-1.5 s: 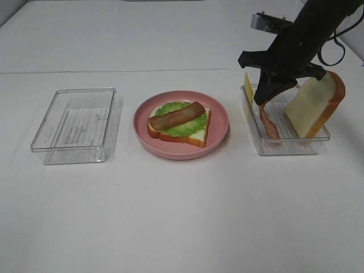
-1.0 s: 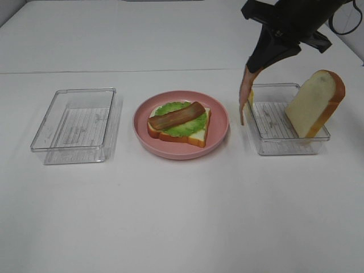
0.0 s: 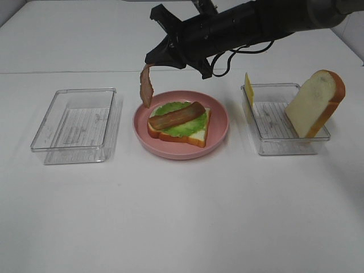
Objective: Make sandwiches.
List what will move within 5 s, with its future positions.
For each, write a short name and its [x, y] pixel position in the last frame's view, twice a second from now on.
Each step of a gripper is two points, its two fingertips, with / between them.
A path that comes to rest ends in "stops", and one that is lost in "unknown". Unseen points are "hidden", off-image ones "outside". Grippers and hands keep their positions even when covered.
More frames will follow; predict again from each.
pinkish bacon strip: [147, 85] [162, 96] [178, 106] [184, 112] [186, 114] stops
black robot gripper: [146, 59]/[147, 64] [170, 77]/[173, 81] [195, 96]/[198, 99] [190, 103]/[211, 109] [196, 104]/[227, 109] [214, 88]/[249, 88] [234, 66]/[270, 62] [237, 75]/[271, 74] [241, 86]/[270, 86] [247, 87]/[261, 89] [251, 89]/[254, 92]

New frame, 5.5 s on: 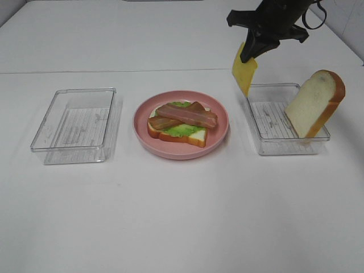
yellow cheese slice: [244, 69] [191, 54] [136, 61] [143, 95] [166, 104] [172, 104] [182, 112] stops
black robot gripper: [242, 59]/[245, 62] [189, 41]/[193, 46] [132, 48]/[136, 54] [141, 83]/[145, 88] [166, 90]/[169, 93] [173, 93]/[178, 95] [173, 99]/[207, 98] [202, 81]/[238, 77] [243, 68]/[281, 66] [290, 57]/[329, 58] [307, 59]/[345, 62]

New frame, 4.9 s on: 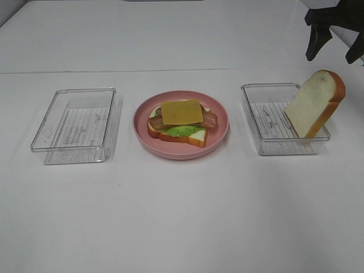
white bread slice: [315, 104] [302, 90] [289, 75] [271, 62] [183, 65] [161, 85] [171, 100] [177, 107] [179, 110] stops
black robot gripper: [309, 60]/[349, 63] [301, 56]/[334, 58] [293, 52]/[318, 53] [279, 48]/[296, 48] [192, 52]/[208, 53] [171, 75]/[185, 79] [181, 90]/[196, 93] [187, 98]/[207, 106] [191, 98]/[224, 108] [230, 84]/[272, 85] [300, 90]/[332, 85]

